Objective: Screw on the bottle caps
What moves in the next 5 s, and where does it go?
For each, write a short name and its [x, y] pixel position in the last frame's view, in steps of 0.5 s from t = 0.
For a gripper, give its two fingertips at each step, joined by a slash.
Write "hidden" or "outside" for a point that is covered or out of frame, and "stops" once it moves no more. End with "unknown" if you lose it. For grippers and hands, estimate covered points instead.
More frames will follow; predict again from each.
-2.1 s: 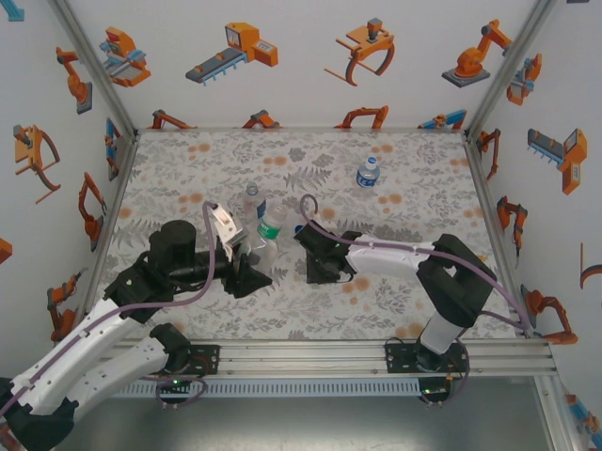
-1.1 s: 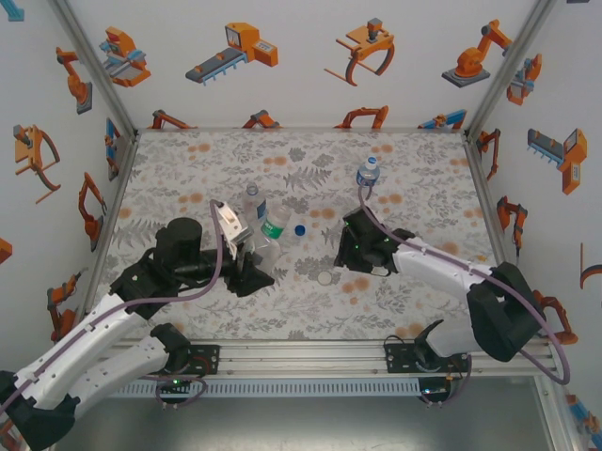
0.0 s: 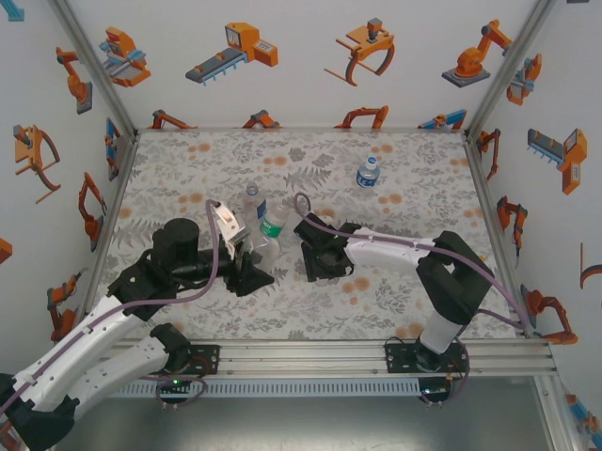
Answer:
clear bottle with green label: [265, 240] [265, 240] [265, 240] [266, 242] [268, 245] [268, 252] [267, 262] [269, 263] [269, 266] stops
white bottle cap: [325, 278] [325, 278] [325, 278] hidden hidden hidden [316, 250] [302, 254] [300, 258] [298, 262] [297, 264]
robot's left gripper: [267, 249]/[275, 265] [267, 249]/[275, 265] [267, 249]/[275, 265] [267, 249]/[275, 265] [266, 254]/[274, 271] [265, 255]/[268, 277] [261, 260]/[263, 284] [264, 261]/[265, 285] [263, 264]/[264, 287] [262, 267]/[262, 291] [262, 270]/[262, 293]
robot's right gripper: [310, 265]/[325, 263] [310, 267]/[324, 265] [310, 266]/[324, 264] [311, 265]/[323, 263] [302, 244]/[314, 239] [302, 242]/[307, 226] [306, 253]/[305, 234] [292, 259]/[290, 240] [289, 264]/[286, 244] [287, 269]/[283, 249] [284, 264]/[284, 246]

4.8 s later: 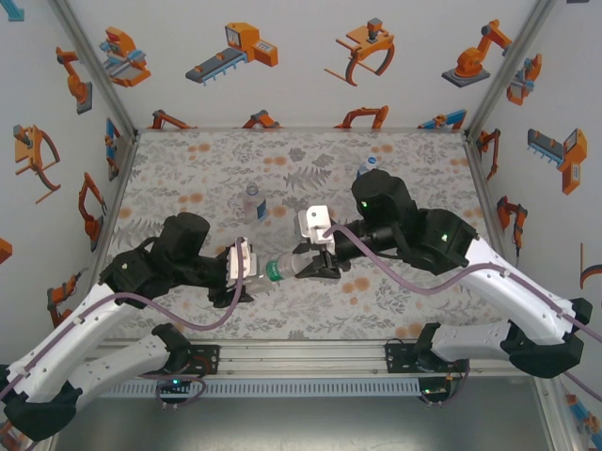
clear bottle with green label: [269, 271] [269, 270] [269, 264] [274, 260] [274, 262] [272, 266] [272, 268] [272, 266] stops
white bottle cap: [299, 264] [293, 263] [293, 258] [300, 251] [300, 255] [298, 259] [298, 261] [298, 259] [298, 253] stops
robot's left gripper: [263, 270]/[262, 293] [263, 268]/[263, 291] [264, 264]/[266, 286] [274, 256]/[275, 279] [275, 260]/[275, 283] [273, 264]/[272, 287] [273, 267]/[272, 290] [272, 266]/[271, 289] [270, 261]/[271, 283] [274, 258]/[275, 281] [276, 263]/[275, 286]
robot's right gripper: [287, 270]/[284, 251] [286, 248]/[293, 239] [298, 232]/[308, 240] [303, 216]/[323, 221] [310, 242]/[320, 218] [296, 271]/[293, 238] [291, 271]/[288, 248] [288, 258]/[290, 240] [303, 229]/[312, 235] [303, 213]/[322, 212] [304, 263]/[305, 227]

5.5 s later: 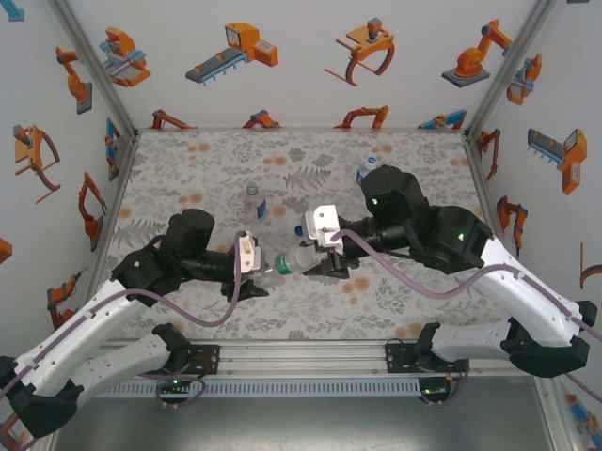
clear bottle with green label: [276, 266] [274, 267] [274, 265] [276, 259] [296, 245] [325, 211] [332, 188] [333, 183] [334, 177] hidden [334, 176]
white bottle cap: [303, 258] [301, 260] [299, 257] [299, 246] [302, 243] hidden hidden hidden [338, 154] hidden [338, 154]
robot's left gripper: [276, 265]/[275, 288] [274, 267]/[273, 291] [272, 266]/[273, 288] [270, 258]/[273, 281] [265, 242]/[273, 282] [238, 228]/[262, 257] [225, 235]/[253, 258] [223, 240]/[252, 261] [221, 239]/[250, 259] [214, 249]/[244, 262] [205, 254]/[236, 265]
robot's right gripper: [295, 269]/[291, 244] [292, 264]/[290, 244] [297, 235]/[306, 230] [300, 222]/[310, 224] [312, 207]/[325, 209] [333, 168]/[347, 167] [329, 142]/[341, 140] [329, 139]/[341, 137] [327, 128]/[344, 125] [292, 165]/[310, 158] [252, 191]/[271, 176]

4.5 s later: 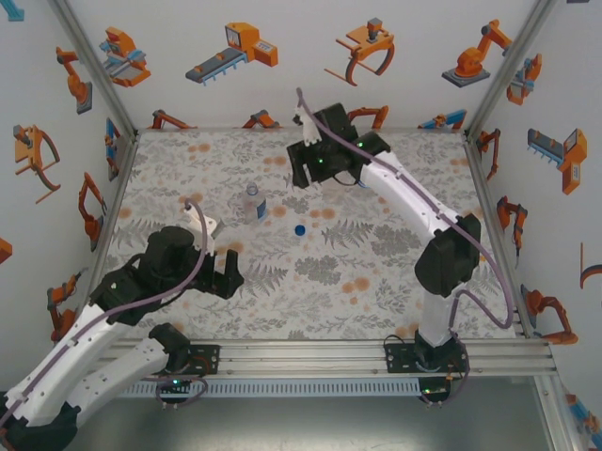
clear bottle with blue and red label: [255, 205] [255, 205] [255, 205] [259, 206] [271, 215] [283, 239] [271, 248] [268, 246] [268, 244] [267, 244] [255, 247]
robot's left gripper: [213, 249]/[244, 262] [205, 254]/[236, 265] [204, 254]/[235, 265] [203, 253]/[234, 264] [220, 241]/[245, 264] [249, 229]/[263, 269] [273, 236]/[275, 270] [280, 241]/[279, 268] [283, 242]/[282, 266] [281, 244]/[281, 266] [264, 246]/[269, 265]
robot's right gripper: [291, 165]/[310, 158] [252, 191]/[271, 176] [240, 191]/[256, 178] [241, 192]/[252, 182] [259, 199]/[267, 183] [276, 234]/[277, 213] [264, 250]/[261, 228] [261, 248]/[258, 225] [259, 246]/[257, 223] [262, 245]/[262, 214] [275, 218]/[287, 192]

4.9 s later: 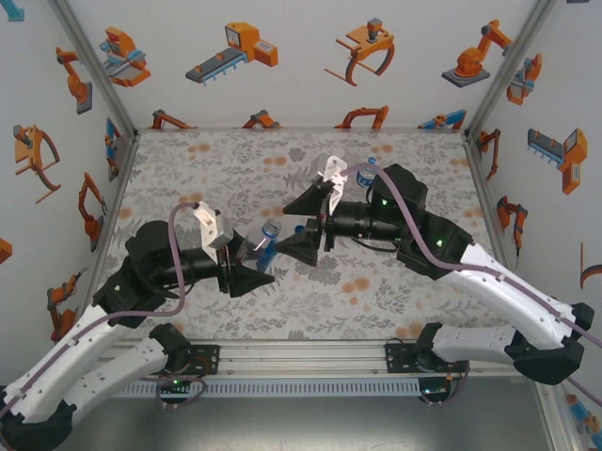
clear bottle with blue and red label: [260, 247] [234, 249] [228, 252] [221, 255] [215, 257] [215, 255] [218, 251] stops
blue bottle cap: [300, 230] [300, 230] [300, 230] [299, 230] [299, 230] [309, 247] [318, 279] [319, 287] stops
robot's left gripper: [268, 246]/[272, 266] [239, 246]/[249, 264] [225, 252]/[236, 268] [221, 254]/[232, 270] [219, 255]/[231, 270] [219, 253]/[231, 269] [224, 248]/[236, 263] stops
robot's right gripper: [272, 228]/[281, 199] [298, 197]/[315, 191] [289, 211]/[307, 209] [288, 213]/[302, 211] [291, 215]/[302, 214] [303, 229]/[312, 228] [312, 264]/[322, 263] [311, 268]/[323, 267] stops

